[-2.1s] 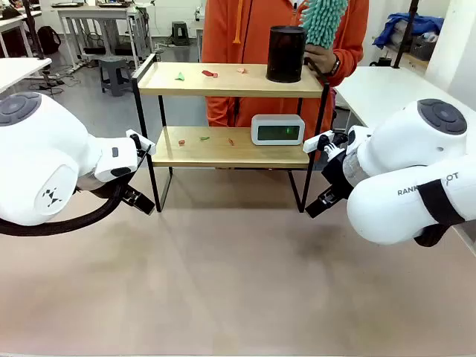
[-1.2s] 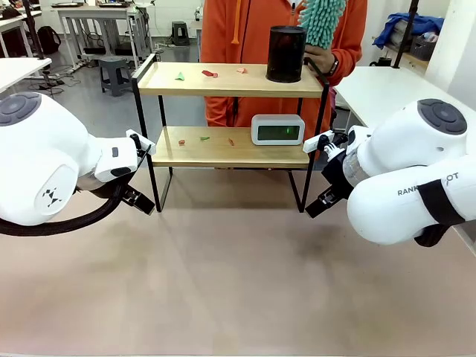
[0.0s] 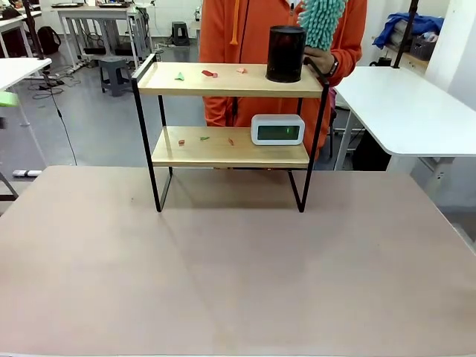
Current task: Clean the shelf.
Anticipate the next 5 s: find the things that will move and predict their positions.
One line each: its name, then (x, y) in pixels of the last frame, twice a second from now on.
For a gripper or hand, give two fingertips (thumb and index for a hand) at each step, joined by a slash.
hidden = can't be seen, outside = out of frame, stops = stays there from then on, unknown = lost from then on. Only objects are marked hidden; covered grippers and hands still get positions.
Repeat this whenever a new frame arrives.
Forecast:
turquoise microfiber duster: (324, 13) (351, 36) (367, 86) (367, 110) (369, 111) (370, 111) (370, 111) (368, 111) (367, 110) (378, 111) (405, 116)
human hand with wristwatch: (309, 44)/(303, 50) (324, 64)/(316, 72) (339, 83)/(331, 95) (345, 88)/(335, 102) (346, 89)/(336, 103) (347, 88)/(337, 102) (346, 88)/(336, 102) (344, 87)/(335, 102) (343, 87)/(334, 101) (338, 96)/(331, 110) (328, 120)/(325, 132)
robot's left gripper: (22, 108)/(13, 126) outside outside outside stops
robot's right gripper: outside outside outside outside outside (458, 130)/(466, 86) (439, 134)/(439, 93) (401, 135)/(397, 96) (389, 119)/(388, 107) (385, 117)/(385, 115) (385, 121)/(384, 115)

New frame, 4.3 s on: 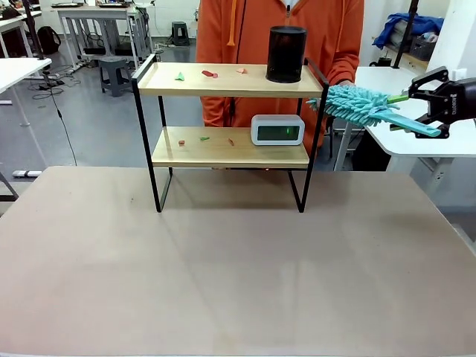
turquoise microfiber duster: (367, 109) (394, 114) (421, 119) (448, 124) (455, 136) (461, 147) (461, 147) (462, 136) (469, 81) (447, 36) (407, 26)
black mesh pen holder: (286, 54) (286, 54) (286, 54) (286, 54) (286, 54) (286, 54) (286, 54) (285, 49) (280, 21) (275, 3) (274, 3)
human hand with wristwatch: (342, 86)/(334, 100) (332, 110)/(328, 123) (322, 134)/(322, 146) (312, 158)/(315, 169) (308, 155)/(313, 167) (305, 152)/(310, 165) (299, 93)/(301, 109) (294, 42)/(290, 58) (289, 20)/(275, 28) (285, 6)/(264, 6) (283, 7)/(261, 5)
robot's right gripper: (389, 124)/(386, 105) (385, 120)/(384, 115) (386, 123)/(386, 117) outside outside outside outside outside outside outside (456, 44)/(451, 43)

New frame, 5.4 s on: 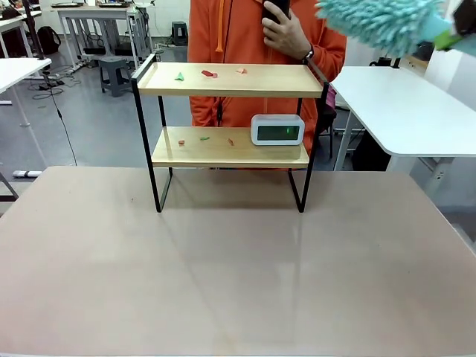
turquoise microfiber duster: (405, 25) (339, 39) (292, 52) (267, 60) (242, 63) (231, 72) (245, 73) (277, 64) (450, 119) (456, 175) (459, 184)
black mesh pen holder: (276, 1) (276, 1) (278, 1) (281, 1) (283, 1) (283, 1) (282, 1) (281, 1) (285, 1) (284, 17) (286, 45)
green triangular paper scrap: (180, 77) (180, 77) (180, 77) (180, 77) (179, 79) (185, 128) (200, 209) (208, 244) stops
red paper scrap: (210, 74) (210, 74) (210, 74) (209, 74) (208, 74) hidden hidden (168, 248) stops
orange paper scrap: (242, 71) (242, 71) (241, 71) (240, 71) hidden hidden hidden (147, 274) stops
human hand with wristwatch: (286, 6)/(265, 3) (287, 5)/(264, 1) (290, 3)/(266, 0) (294, 3)/(270, 0) (296, 4)/(271, 0) (296, 5)/(270, 1) (295, 5)/(268, 1) (294, 4)/(268, 0) (298, 4)/(271, 0) (297, 13)/(289, 17) (306, 24)/(311, 18)
robot's right gripper: (438, 45)/(432, 44) (356, 59)/(350, 58) (317, 67)/(312, 67) (294, 71)/(289, 71) (272, 81)/(267, 81) (279, 86)/(276, 87) (342, 88)/(343, 89) (356, 92)/(357, 92) outside outside outside

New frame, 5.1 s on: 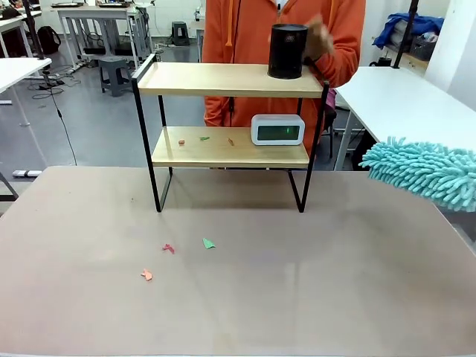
turquoise microfiber duster: (460, 184) (460, 184) (461, 182) (464, 170) (439, 152) (387, 151) (356, 148) (324, 155) (292, 148) (276, 139) (249, 138)
white digital clock: (277, 130) (277, 130) (264, 88) (281, 2) (283, 3) (290, 2) (300, 1) stops
human hand with wristwatch: (308, 26)/(316, 17) (275, 113)/(265, 114) (266, 79)/(255, 83) (291, 7)/(277, 1) (292, 8)/(279, 7) (296, 3)/(280, 4) (302, 0)/(287, 2) (307, 0)/(292, 3) (305, 0)/(290, 4) stops
robot's right gripper: outside outside outside outside outside (394, 172)/(389, 172) (399, 170)/(394, 171) (352, 176)/(347, 176) (311, 172)/(306, 172) (287, 156)/(282, 155) (267, 160)/(263, 159)

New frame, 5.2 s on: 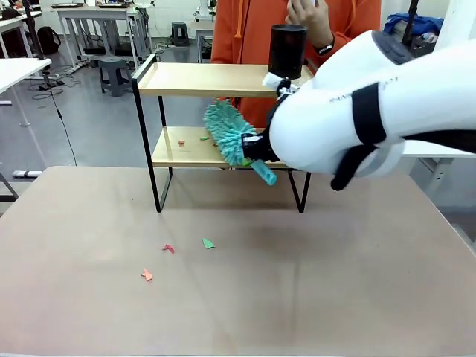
turquoise microfiber duster: (235, 139) (218, 147) (229, 165) (257, 180) (338, 150) (448, 90) (470, 98) (469, 123) (469, 148) (469, 152) (465, 93)
white digital clock: (303, 0) hidden (308, 0) (310, 0) (311, 0) (311, 0) (298, 15) (283, 33) (267, 51) (263, 104) (266, 126)
small salmon paper scrap: (181, 142) hidden hidden (205, 233) stops
small green paper scrap: (205, 138) hidden hidden (192, 228) stops
thin red paper scrap: (216, 144) hidden (200, 224) (199, 227) stops
human hand with wristwatch: (303, 0)/(288, 2) (303, 0)/(287, 0) (308, 0)/(292, 0) (311, 0)/(295, 1) (312, 0)/(296, 2) (312, 0)/(296, 3) (300, 12)/(285, 15) (284, 27)/(271, 30) (269, 42)/(257, 45) (267, 89)/(257, 93) (272, 109)/(260, 112)
robot's left gripper: outside outside outside outside outside outside outside outside outside outside (36, 120)/(40, 149)
robot's right gripper: (251, 162)/(246, 162) (236, 168)/(232, 168) (262, 180)/(258, 181) (311, 210)/(310, 210) (376, 188)/(378, 189) outside outside outside outside outside outside

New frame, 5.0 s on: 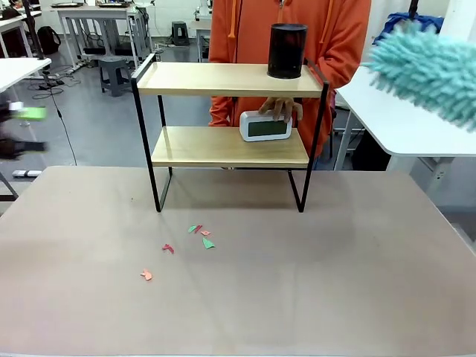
turquoise microfiber duster: (465, 93) (416, 97) (402, 123) (371, 143) (341, 163) (316, 179) (318, 179) (320, 180) (321, 182) (320, 192) (318, 202)
robot's left gripper: (36, 120)/(40, 149) (126, 132)/(129, 159) (148, 138)/(157, 166) (181, 147)/(195, 171) (180, 147)/(209, 175) (188, 176)/(218, 201) (197, 197)/(224, 213) (201, 213)/(221, 223) (210, 219)/(216, 222) (208, 223)/(214, 225) (203, 232)/(209, 234)
robot's right gripper: outside outside outside (429, 150)/(435, 148) (418, 163)/(424, 161) (410, 166)/(416, 164) (408, 168)/(414, 167) (409, 170)/(414, 168) (410, 171)/(415, 170) (399, 168)/(431, 154) (381, 146)/(385, 122)

